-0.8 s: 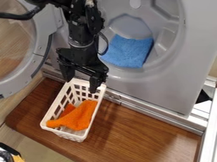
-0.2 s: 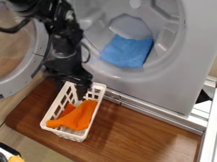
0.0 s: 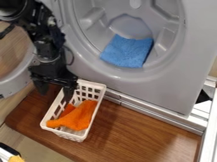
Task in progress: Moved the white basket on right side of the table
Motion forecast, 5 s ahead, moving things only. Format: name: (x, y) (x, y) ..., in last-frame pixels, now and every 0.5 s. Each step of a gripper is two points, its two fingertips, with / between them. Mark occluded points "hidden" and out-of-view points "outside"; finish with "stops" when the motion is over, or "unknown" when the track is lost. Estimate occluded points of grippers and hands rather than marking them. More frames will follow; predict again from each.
white plastic basket: (74, 110) (74, 110) (76, 109) (79, 108) (89, 100) (127, 112) (143, 123) (159, 133) (166, 140) stops
orange cloth: (76, 117) (76, 118) (78, 118) (80, 118) (90, 111) (127, 123) (142, 135) (157, 146) (165, 153) stops
black robot gripper: (43, 94)/(67, 101) (45, 105)/(67, 111) (50, 112)/(66, 116) (54, 110)/(62, 112) (64, 100)/(71, 103) (98, 110)/(107, 114) (114, 121)/(125, 126) (130, 133)/(143, 137) (135, 138)/(157, 144) (126, 117)/(149, 130) (120, 105)/(144, 121)

